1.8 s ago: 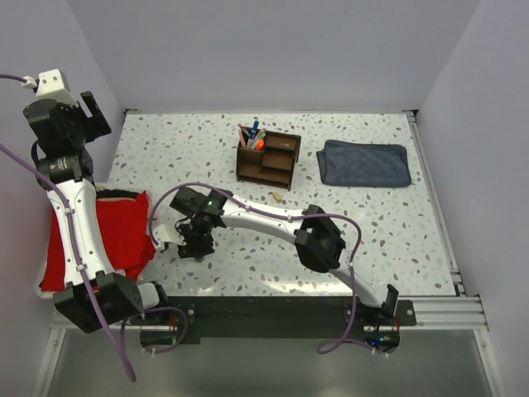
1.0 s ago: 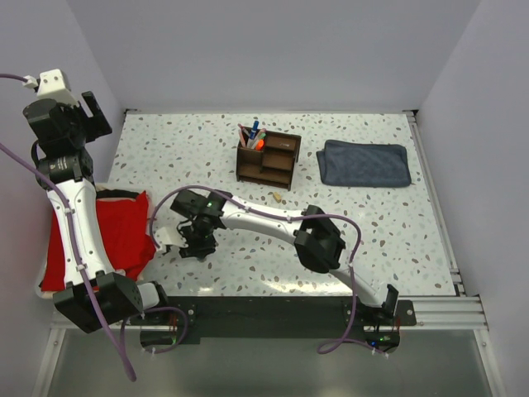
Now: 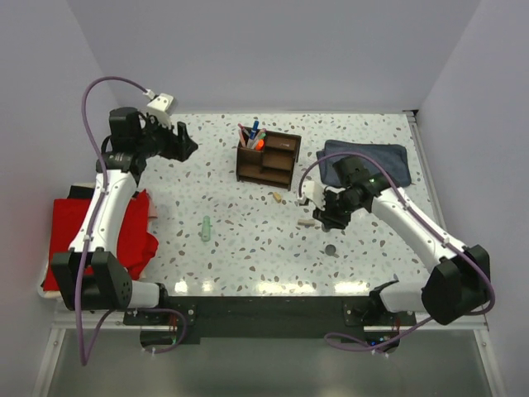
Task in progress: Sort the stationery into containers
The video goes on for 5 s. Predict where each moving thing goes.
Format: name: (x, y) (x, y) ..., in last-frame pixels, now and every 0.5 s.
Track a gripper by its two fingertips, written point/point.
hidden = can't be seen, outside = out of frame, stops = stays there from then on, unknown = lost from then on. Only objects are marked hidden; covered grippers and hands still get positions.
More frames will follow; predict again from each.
robot's left gripper: (179, 138)/(197, 145) (187, 139)/(203, 146) (187, 137)/(204, 145) (186, 137)/(203, 145) (187, 138)/(204, 146) stops
robot's right gripper: (325, 226)/(326, 218) (331, 245)/(331, 236) (330, 247)/(331, 239) (331, 250)/(331, 242) (331, 248)/(331, 239) (332, 246)/(332, 237) (334, 244)/(334, 235) (333, 245)/(333, 236) (329, 248)/(329, 240) (323, 245)/(324, 237) (314, 252)/(314, 244)

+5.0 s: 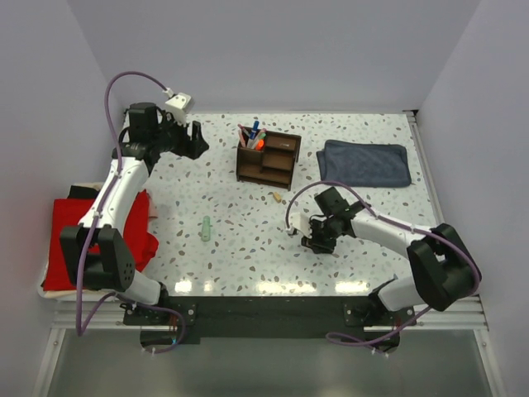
blue and grey glue stick: hidden hidden (278, 158) (261, 120) (245, 124) (246, 121) (251, 118) (251, 116) (249, 117) (247, 119) (246, 121)
robot's left gripper: (191, 138)/(208, 146) (189, 135)/(207, 143) (208, 135)/(222, 142) (255, 147)/(255, 147) (261, 144)/(261, 144) (258, 143)/(258, 143) (251, 134)/(252, 139) (247, 130)/(250, 136) (249, 128)/(252, 133) (249, 127)/(251, 129) (244, 127)/(245, 130)
robot's right gripper: (314, 252)/(314, 244) (312, 237)/(313, 229) (272, 163)/(277, 156) (250, 111)/(255, 106) (239, 117)/(243, 111) (237, 115)/(242, 110) (247, 107)/(252, 104) (246, 105)/(251, 104) (243, 106)/(248, 106) (241, 109)/(246, 108) (243, 113)/(249, 112)

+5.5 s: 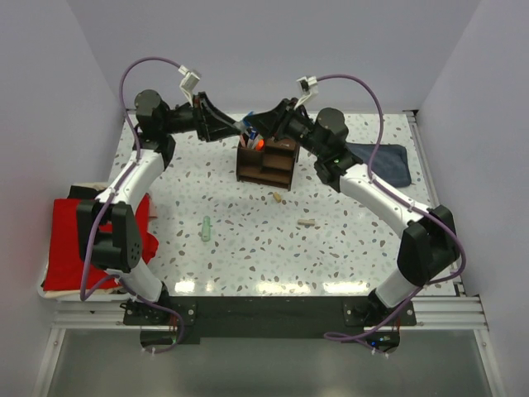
blue and grey glue stick: (245, 123) (251, 118) (272, 101) (279, 131) (281, 149) (284, 160) (284, 158) (285, 154) (286, 169) (291, 205) (293, 215)
robot's left gripper: (238, 124)/(239, 128) (231, 121)/(232, 125) (210, 118)/(217, 122) (207, 131)/(215, 133) (207, 133)/(216, 136) (207, 132)/(216, 135) (209, 133)/(217, 136) (212, 135)/(220, 137) (212, 134)/(221, 137) (211, 135)/(220, 139) (207, 151)/(217, 155)
robot's right gripper: (247, 118)/(252, 117) (250, 125)/(256, 122) (274, 102)/(279, 96) (283, 137)/(285, 129) (281, 156)/(282, 149) (283, 159)/(284, 152) (284, 156)/(285, 149) (281, 165)/(287, 141) (281, 156)/(290, 131) (284, 163)/(293, 139) (287, 195)/(296, 185)

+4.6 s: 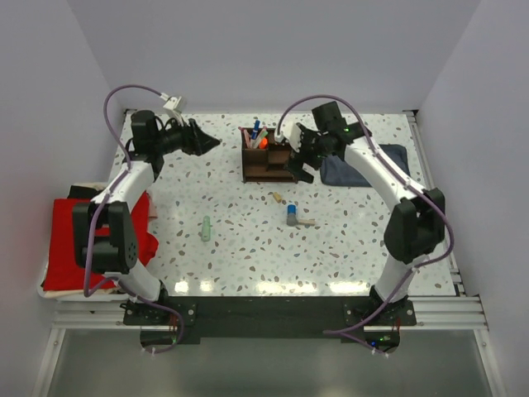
blue and grey glue stick: (292, 215) (293, 215) (293, 215) (293, 216) (295, 219) (295, 219) (295, 219) (296, 220) (295, 215) (291, 193) (286, 171)
robot's left gripper: (209, 137)/(219, 141) (207, 153)/(217, 157) (203, 156)/(214, 161) stops
robot's right gripper: (294, 178)/(300, 152) (289, 206)/(298, 200) (285, 206)/(295, 202) (288, 205)/(297, 202) (292, 214)/(300, 211) (300, 199)/(313, 193) (297, 212)/(307, 214) (294, 210)/(304, 215) (292, 213)/(302, 217) (292, 211)/(299, 214) (282, 163)/(289, 161)

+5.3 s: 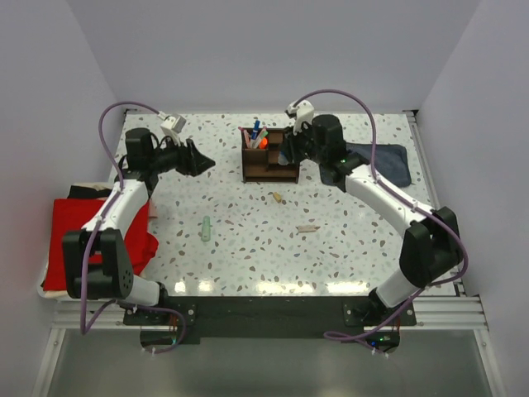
robot's left gripper: (203, 157)/(214, 162) (204, 158)/(215, 163) (206, 158)/(216, 161) (206, 156)/(216, 160) (206, 156)/(216, 160) (206, 156)/(216, 160) (208, 156)/(218, 160) (209, 156)/(219, 160) (201, 158)/(214, 164) (199, 208)/(215, 211) (200, 211)/(217, 212)
robot's right gripper: (281, 146)/(288, 141) (282, 136)/(289, 131) (283, 145)/(290, 141) (281, 148)/(288, 143) (281, 148)/(288, 143) (280, 147)/(287, 143) (280, 148)/(288, 142) (278, 149)/(291, 140) (289, 166)/(301, 158) (305, 222)/(315, 211) (322, 244)/(323, 226)

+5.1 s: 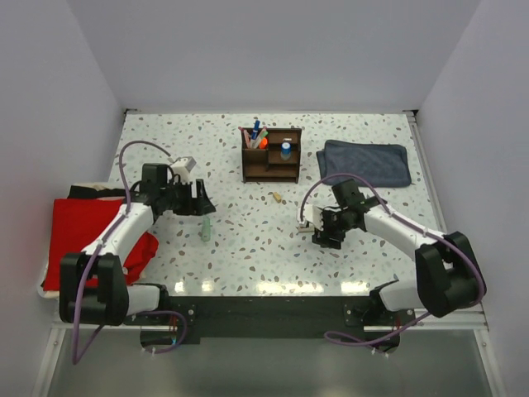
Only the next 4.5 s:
long beige eraser: (308, 228) (308, 228) (308, 228) (307, 227) (296, 195) (293, 176) (292, 173) hidden hidden hidden
robot's left gripper: (198, 208)/(214, 209) (194, 206)/(211, 206) (195, 206)/(212, 207) (196, 204)/(212, 205) (198, 199)/(214, 200) stops
robot's right gripper: (320, 245)/(320, 229) (313, 234)/(311, 221) (313, 232)/(311, 223) (312, 227)/(312, 226) (298, 189)/(299, 189) (294, 177)/(295, 177) (291, 177)/(292, 177) (289, 171)/(290, 171) (282, 173)/(293, 174) (282, 202)/(289, 200)

